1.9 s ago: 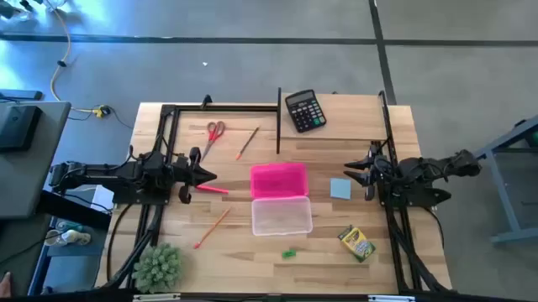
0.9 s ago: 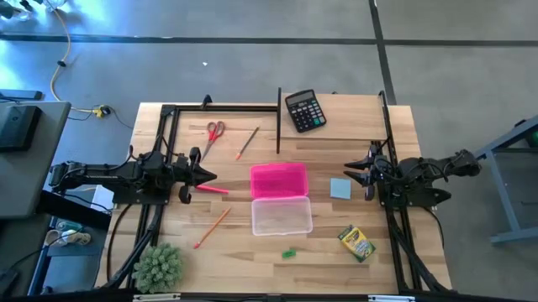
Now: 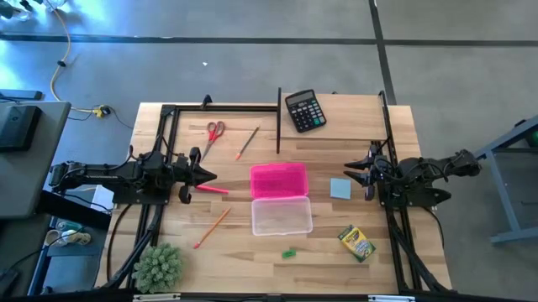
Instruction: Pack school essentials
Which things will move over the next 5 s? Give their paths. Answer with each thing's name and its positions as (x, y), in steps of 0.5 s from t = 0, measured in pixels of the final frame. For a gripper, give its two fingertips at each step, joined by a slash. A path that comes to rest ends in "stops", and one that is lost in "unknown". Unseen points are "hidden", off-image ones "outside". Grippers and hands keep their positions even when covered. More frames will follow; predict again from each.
robot's left gripper: (217, 177)/(217, 177) (217, 177)/(217, 177) (217, 177)/(217, 177) (217, 177)/(217, 177) (218, 172)/(217, 177) (216, 156)/(216, 166) (215, 135)/(220, 143) (222, 132)/(228, 137) (231, 138)/(238, 143) (234, 145)/(241, 150) (234, 146)/(241, 151)

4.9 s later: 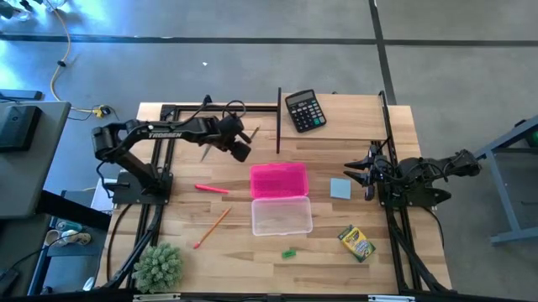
gray pencil with red eraser cap: (248, 143) (248, 143) (248, 143) (248, 143) (248, 143) (248, 143) (249, 143) (243, 139) (243, 124) (251, 131) (266, 176)
robot's left gripper: (235, 145)/(241, 149) (234, 151)/(240, 156) (235, 152)/(241, 157) (235, 151)/(241, 156) (235, 154)/(240, 157) (237, 155)/(239, 156) (238, 155)/(238, 156) (232, 151)/(233, 152) (228, 132)/(229, 132) (245, 133)/(246, 134) (257, 182)/(257, 184)

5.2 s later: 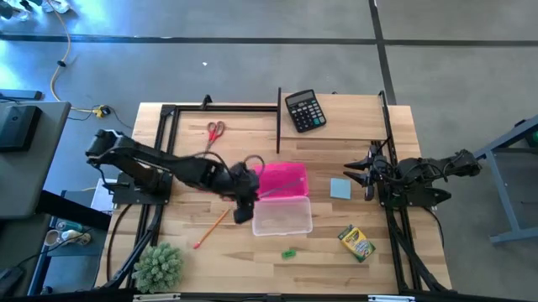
gray pencil with red eraser cap: (276, 190) (280, 208) (282, 213) (281, 212) (280, 211) (279, 211) stops
robot's left gripper: (259, 198)/(259, 200) (262, 214)/(263, 216) (262, 216)/(262, 218) (260, 210)/(260, 212) (260, 210)/(260, 211) (259, 212)/(259, 214) (261, 207)/(261, 214) (263, 205)/(262, 213) (261, 208)/(258, 217) (256, 219)/(254, 228) (248, 224)/(247, 233)

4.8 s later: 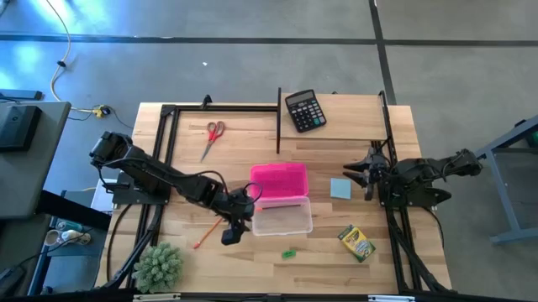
robot's left gripper: (251, 222)/(250, 231) (247, 224)/(247, 232) (243, 223)/(244, 231) (237, 221)/(237, 229) (233, 217)/(234, 226) stops
robot's right gripper: (343, 172)/(343, 167) (337, 176)/(337, 167) (320, 200)/(318, 189) (307, 224)/(304, 212) (296, 244)/(292, 232) (292, 261)/(288, 250) (291, 264)/(288, 253) (291, 261)/(289, 250) (291, 255)/(289, 248) stops

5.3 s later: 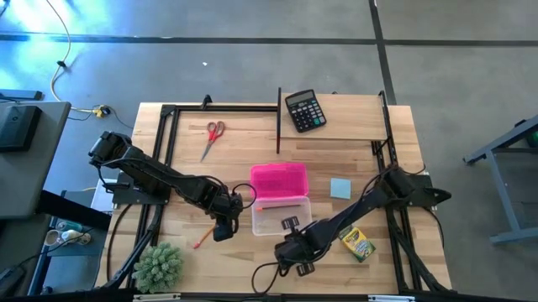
robot's left gripper: (230, 217)/(231, 225) (231, 216)/(232, 225) (231, 216)/(231, 224) (230, 215)/(230, 224) (229, 217)/(230, 225) (229, 217)/(230, 225) (220, 214)/(224, 225) (207, 232)/(211, 241) (198, 238)/(203, 247) (195, 239)/(201, 248) (196, 243)/(201, 249)
robot's right gripper: (290, 249)/(289, 246) (283, 217)/(283, 214) (278, 212)/(278, 209) (281, 222)/(281, 219) (283, 224)/(283, 221) (288, 225)/(288, 215) (289, 210)/(289, 200) (294, 196)/(295, 186) stops

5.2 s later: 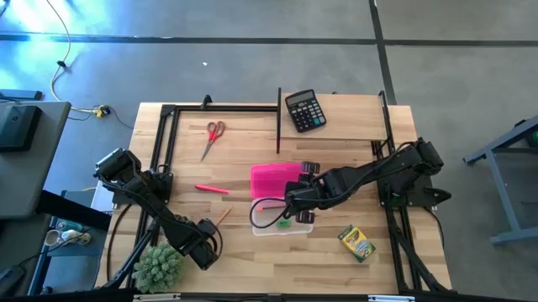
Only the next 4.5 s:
orange pencil with red eraser cap: (213, 228) (213, 229) (214, 230) (231, 218) (253, 203) (270, 203) (279, 210) (280, 214) (281, 218) (282, 218)
robot's left gripper: (197, 244)/(200, 248) (199, 246)/(199, 247) (200, 245)/(200, 246) (200, 232)/(200, 233) (229, 215)/(230, 216) (254, 209)/(254, 210) (260, 216)/(260, 218) (260, 217)/(260, 219) (260, 214)/(260, 218) (257, 213)/(257, 221)
robot's right gripper: (296, 197)/(297, 186) (300, 195)/(301, 185) (300, 195)/(302, 184) (303, 191)/(305, 181) (307, 180)/(310, 170) (309, 168)/(314, 158) stops

